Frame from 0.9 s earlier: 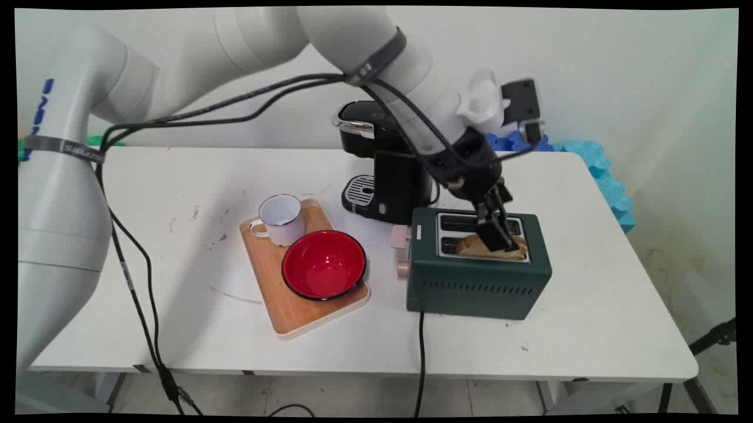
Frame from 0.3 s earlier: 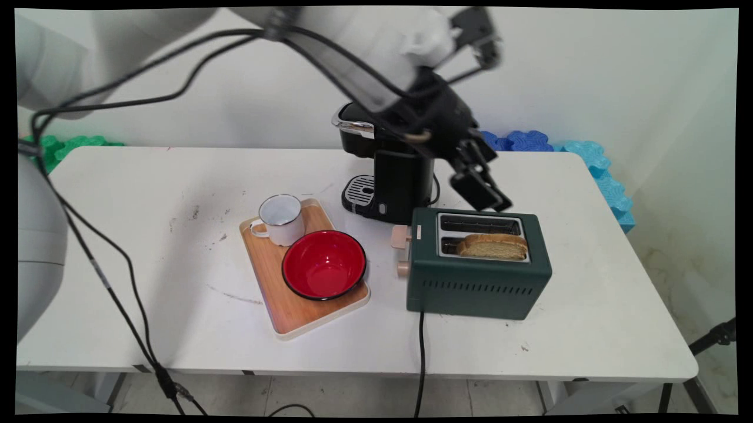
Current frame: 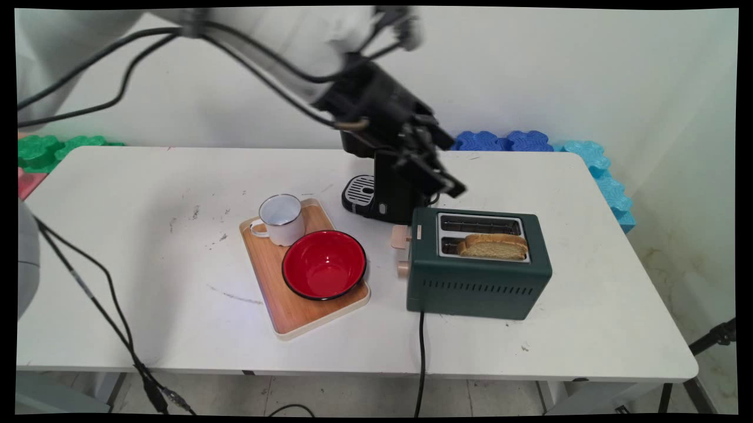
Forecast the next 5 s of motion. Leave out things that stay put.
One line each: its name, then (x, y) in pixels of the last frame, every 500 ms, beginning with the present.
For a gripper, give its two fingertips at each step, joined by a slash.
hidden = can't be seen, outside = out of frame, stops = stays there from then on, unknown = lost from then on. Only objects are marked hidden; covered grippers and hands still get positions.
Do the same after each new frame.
beige toaster lever: (400, 236) (400, 236) (400, 236) (400, 236) (400, 236) (400, 236) (400, 237) (400, 240) (400, 244) (399, 249) (399, 253)
black robot gripper: (454, 195)/(464, 188) (375, 191)/(396, 185) (375, 194)/(381, 187) (379, 206)/(384, 200) (382, 218)/(387, 213) (386, 227)/(392, 221) (392, 233)/(397, 227) (394, 239)/(399, 233) (395, 244)/(400, 238) (394, 248)/(399, 242) (393, 252)/(398, 246)

